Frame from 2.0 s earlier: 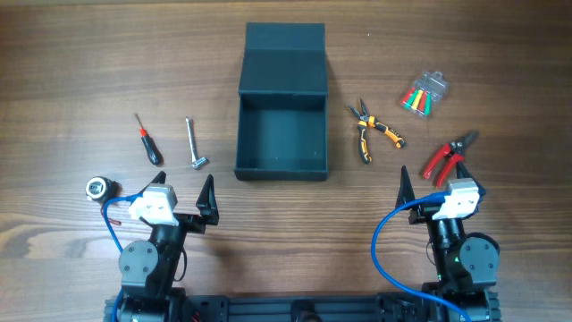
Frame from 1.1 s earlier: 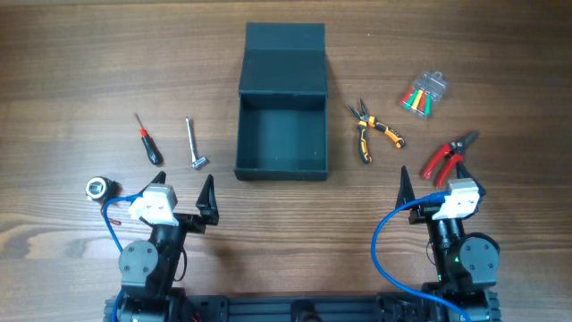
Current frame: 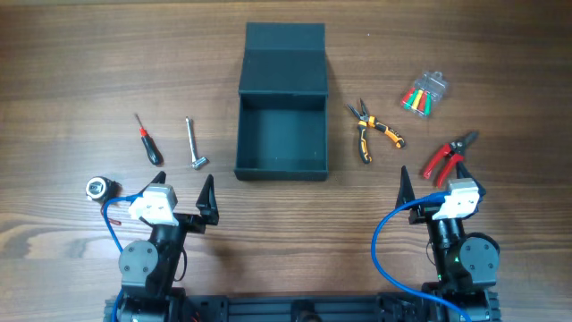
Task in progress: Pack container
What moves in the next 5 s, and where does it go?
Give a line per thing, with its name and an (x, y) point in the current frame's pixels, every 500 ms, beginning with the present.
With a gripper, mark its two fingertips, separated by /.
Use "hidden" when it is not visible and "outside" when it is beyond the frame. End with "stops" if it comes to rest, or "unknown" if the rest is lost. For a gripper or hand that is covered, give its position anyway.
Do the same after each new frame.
robot's left gripper: (165, 173)/(210, 176) (165, 173)/(210, 176) (165, 173)/(210, 176) (165, 173)/(210, 176) (165, 173)/(210, 176) (165, 173)/(210, 176) (164, 172)/(210, 176) (164, 171)/(209, 175) (150, 162)/(198, 160) (149, 148)/(198, 139) (150, 157)/(199, 148)
robot's right gripper: (404, 169)/(454, 163) (404, 169)/(454, 163) (404, 169)/(454, 163) (404, 169)/(454, 163) (404, 169)/(454, 163) (406, 168)/(456, 162) (405, 168)/(455, 162) (399, 170)/(446, 163) (391, 161)/(435, 159) (397, 151)/(444, 157) (357, 141)/(401, 134)

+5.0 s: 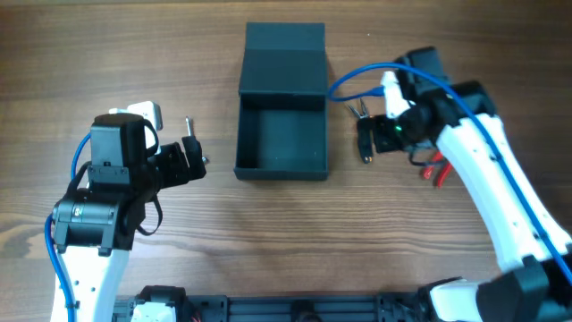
orange and black pliers: (374, 131) (374, 131) (374, 131) (374, 131) (374, 132) (374, 132) (372, 116) hidden hidden (275, 131) (278, 144)
robot's left gripper: (150, 157)/(199, 148) (150, 160)/(199, 150) (150, 160)/(199, 150) (150, 160)/(199, 150) (150, 160)/(199, 150) (150, 161)/(199, 151) (150, 161)/(199, 151) (150, 161)/(199, 151) (147, 162)/(196, 151) (99, 177)/(145, 153) (98, 177)/(145, 153)
robot's right gripper: (357, 141)/(401, 134) (352, 139)/(392, 132) (346, 138)/(383, 132) (353, 138)/(372, 136) (358, 144)/(368, 143) (361, 143)/(364, 143) (365, 117)/(369, 117) (306, 142)/(308, 139) (291, 140)/(293, 137) (286, 141)/(287, 138) (285, 149)/(286, 146)

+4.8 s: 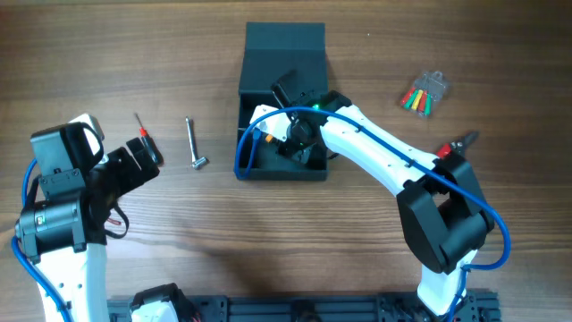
orange and black pliers: (277, 143) (279, 145) (290, 139) (292, 144) stops
robot's right gripper: (285, 149)/(286, 146) (288, 150)/(289, 147) (298, 146)/(300, 142) (286, 153)/(306, 121) outside/(472, 19) (435, 11)/(474, 43) (416, 57)/(450, 83) (431, 67)/(464, 93) (423, 75)/(456, 99) (397, 86)/(431, 106) (396, 90)/(429, 109)

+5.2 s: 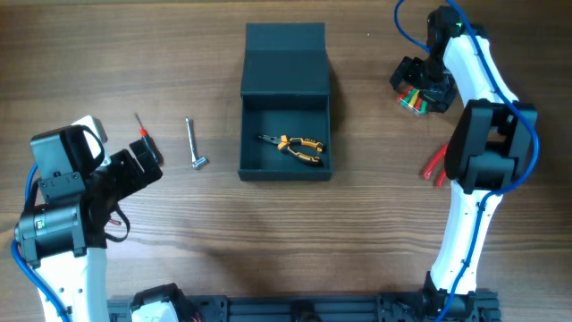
clear pack of colorful screwdrivers: (421, 92) (422, 92) (422, 92) (424, 86) hidden (301, 103) (297, 112) (293, 125) (291, 132) stops
robot's right gripper: (397, 89)/(430, 109) (405, 91)/(426, 105) (405, 91)/(426, 105) (406, 92)/(427, 105) (363, 75)/(389, 59) (308, 116)/(315, 85) (298, 123)/(303, 95) (294, 139)/(298, 114) (292, 145)/(296, 122) (291, 147)/(297, 125) (288, 153)/(302, 121)

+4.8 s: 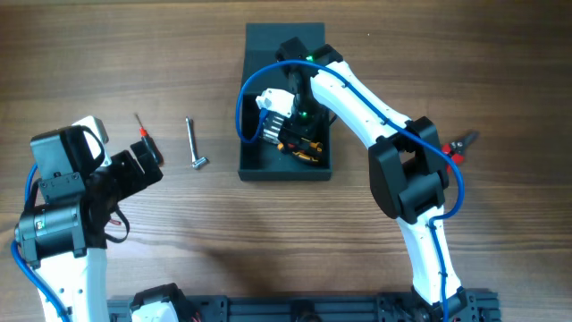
robot's left gripper: (104, 178)/(151, 156) (104, 178)/(151, 156) (105, 179)/(152, 157) (105, 179)/(152, 157) (106, 183)/(153, 161) (109, 189)/(155, 167) (110, 192)/(156, 170) (110, 192)/(156, 170) (112, 198)/(158, 176) stops
robot's right gripper: (289, 152)/(300, 123) (291, 140)/(311, 106) (406, 77)/(459, 88) (460, 132)/(499, 164) (440, 142)/(472, 173) (438, 146)/(465, 178) (449, 147)/(474, 181) (446, 159)/(472, 193) (443, 165)/(469, 198) (450, 167)/(463, 185) (457, 176)/(458, 177)

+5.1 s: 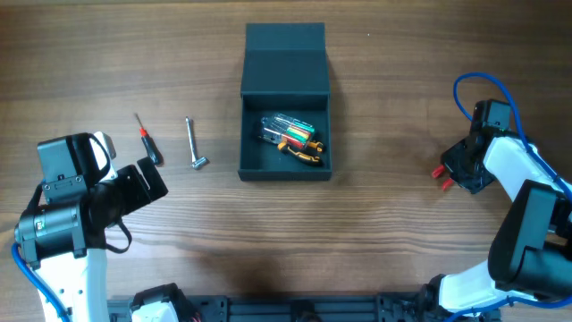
red-handled snips: (461, 164) (460, 164) (407, 108) (286, 133) (278, 143) (278, 148) (290, 153) (289, 154) (290, 160) stops
robot's left gripper: (112, 198)/(158, 176) (112, 198)/(158, 175) (109, 191)/(156, 169) (109, 190)/(155, 168) (111, 187)/(157, 165) (110, 184)/(156, 162) (110, 184)/(156, 162) (110, 184)/(156, 162) (110, 184)/(156, 162) (115, 153)/(164, 134) (164, 130)/(208, 116)
robot's right gripper: (457, 176)/(458, 177) (456, 173)/(458, 174) (395, 115)/(397, 114) (307, 135)/(308, 132) (296, 140)/(296, 138) (297, 146)/(297, 144) (305, 151)/(305, 149) (303, 155)/(304, 148) (300, 159)/(302, 142) (314, 77)/(357, 40) (429, 58)/(485, 60)

